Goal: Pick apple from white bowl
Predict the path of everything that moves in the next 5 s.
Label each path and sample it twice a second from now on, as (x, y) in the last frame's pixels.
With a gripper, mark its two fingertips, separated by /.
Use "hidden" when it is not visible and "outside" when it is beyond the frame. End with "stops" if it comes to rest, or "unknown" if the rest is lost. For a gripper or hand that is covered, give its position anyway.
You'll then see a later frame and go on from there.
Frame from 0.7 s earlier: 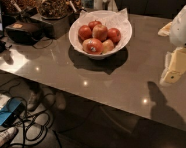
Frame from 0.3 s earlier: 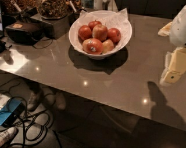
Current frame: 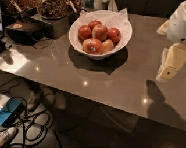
robot gripper with yellow fingers: (160, 80)/(158, 32) (147, 66)/(149, 24) (136, 53)/(143, 17) (126, 43)/(137, 13) (119, 36)/(130, 10) (111, 33)/(120, 11) (105, 31)/(113, 12) (102, 29)/(108, 13) (101, 29)/(106, 14) (100, 29)/(105, 16) (99, 31)/(104, 18)

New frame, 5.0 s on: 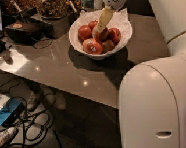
red-yellow apple: (100, 32) (100, 32) (100, 32) (100, 32) (100, 33) (100, 33) (100, 33) (100, 32) (99, 29) (97, 21) (93, 19)
robot gripper with yellow fingers: (99, 31)/(104, 18) (99, 33)/(104, 20) (100, 34)/(104, 22) (100, 37)/(104, 24) (100, 38)/(103, 26) (98, 39)/(102, 27) (97, 39)/(101, 28) (97, 38)/(101, 28) (96, 36)/(100, 24) (94, 28)/(98, 16) (90, 27)/(95, 13)

